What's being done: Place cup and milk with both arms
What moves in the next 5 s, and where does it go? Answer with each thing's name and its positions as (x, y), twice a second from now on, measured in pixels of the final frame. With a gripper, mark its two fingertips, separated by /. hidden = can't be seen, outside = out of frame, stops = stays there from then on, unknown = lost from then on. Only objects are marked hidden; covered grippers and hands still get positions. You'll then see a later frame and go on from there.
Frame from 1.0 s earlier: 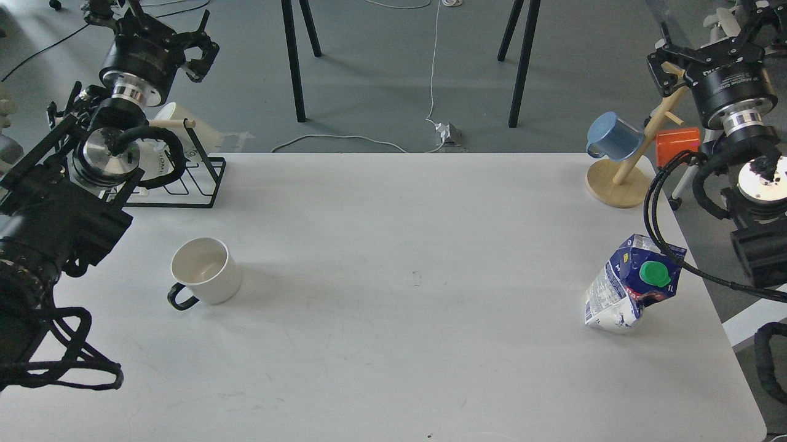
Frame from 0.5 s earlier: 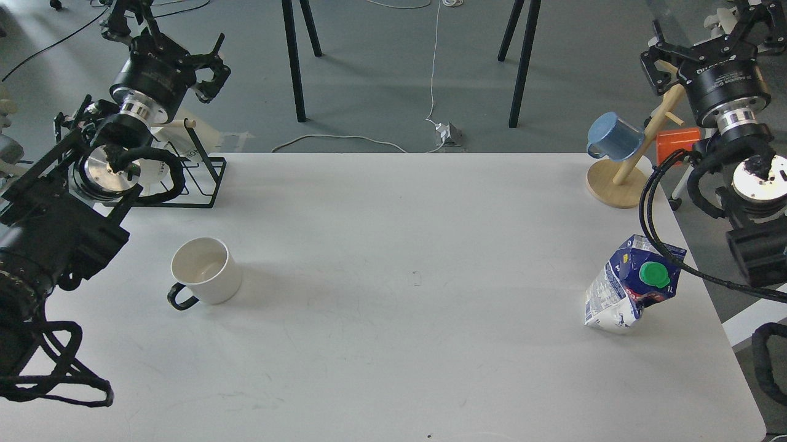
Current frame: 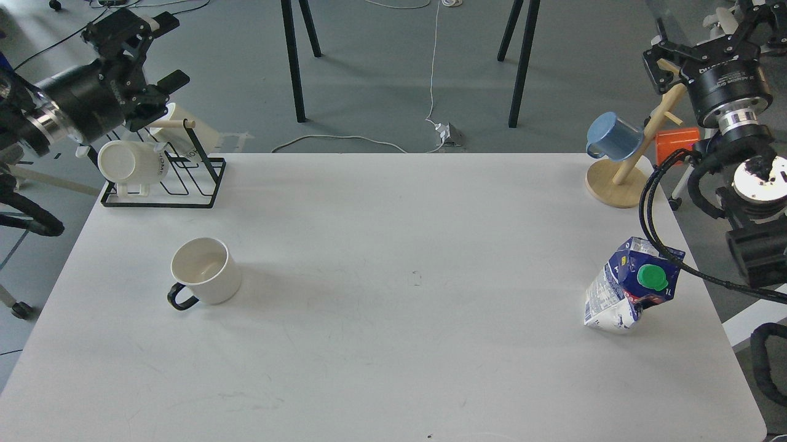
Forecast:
white mug with black handle: (205, 271) (205, 271) (205, 271) (215, 269) (380, 228) (434, 272) (423, 284) (422, 291) stops
robot's left gripper: (172, 34)/(179, 82) (191, 191)/(155, 187) (193, 251)/(182, 245) (180, 250)/(179, 249) (351, 196)/(350, 194) (426, 240)/(422, 236) (410, 266)/(386, 242) (352, 21)/(344, 63) (128, 11)/(191, 47) (130, 29)/(192, 62) (129, 30)/(190, 64)
robot's right gripper: outside/(657, 20) outside/(660, 23) (735, 0)/(661, 28) (739, 3)/(664, 30) outside/(686, 20) outside/(691, 7) outside/(686, 10) outside/(736, 101) outside/(730, 294) (665, 359)/(609, 369) (647, 317)/(597, 325)

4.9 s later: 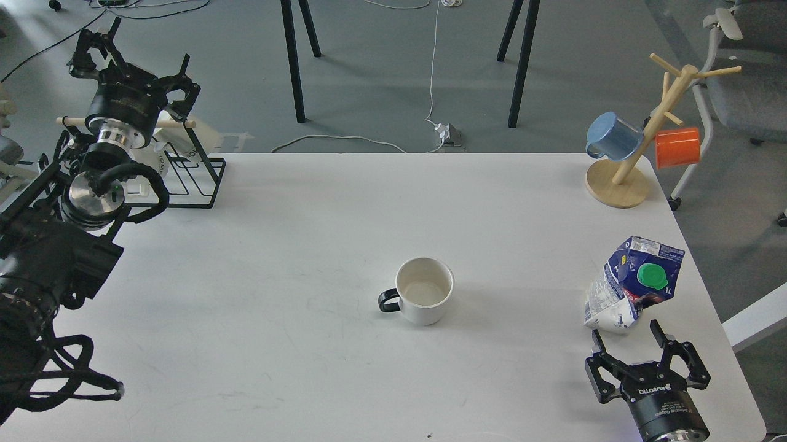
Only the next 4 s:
blue and white milk carton with green cap: (632, 285) (602, 275) (571, 266) (531, 251) (516, 256) (501, 261) (497, 270) stops
robot's left gripper: (130, 30)/(191, 64) (127, 30)/(188, 64) (126, 29)/(187, 63) (115, 31)/(178, 65) (109, 44)/(170, 78) (110, 46)/(170, 81) (114, 53)/(173, 88) (121, 70)/(179, 102) (115, 54)/(176, 86)
robot's right gripper: (645, 321)/(594, 330) (643, 297)/(616, 300) (612, 285)/(605, 286) (521, 255)/(515, 257) (492, 275)/(484, 278) (517, 276)/(471, 293) (565, 307)/(516, 328) (752, 169)/(680, 195) outside/(710, 23)

